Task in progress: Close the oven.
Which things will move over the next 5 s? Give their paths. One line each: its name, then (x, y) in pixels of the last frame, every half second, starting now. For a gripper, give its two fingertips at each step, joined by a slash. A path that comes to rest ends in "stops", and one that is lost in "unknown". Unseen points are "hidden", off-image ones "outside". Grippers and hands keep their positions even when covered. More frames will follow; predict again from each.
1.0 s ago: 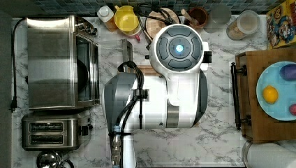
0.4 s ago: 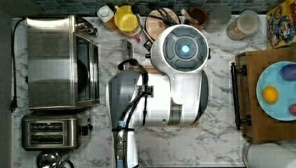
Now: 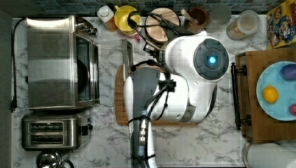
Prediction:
toaster oven glass door: (115, 72) (115, 72) (115, 72) (115, 72) (115, 72) (115, 72) (115, 72) (115, 72) (114, 71) (109, 71) (101, 70)
gripper: (160, 54)/(156, 53) (163, 64)/(159, 64) (161, 73)/(158, 73) (147, 78)/(144, 77) (140, 76)/(138, 76) (139, 74)/(136, 74) (135, 76)/(132, 76) (134, 76)/(132, 76) (131, 76)/(128, 76) (119, 73)/(116, 74) (104, 73)/(100, 74)

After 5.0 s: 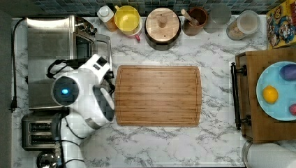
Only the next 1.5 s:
toaster oven glass door: (101, 70) (88, 70) (86, 71) (86, 71)
gripper: (104, 73)/(100, 74) (87, 72)/(83, 73) (84, 65)/(80, 66) (91, 59)/(86, 58)

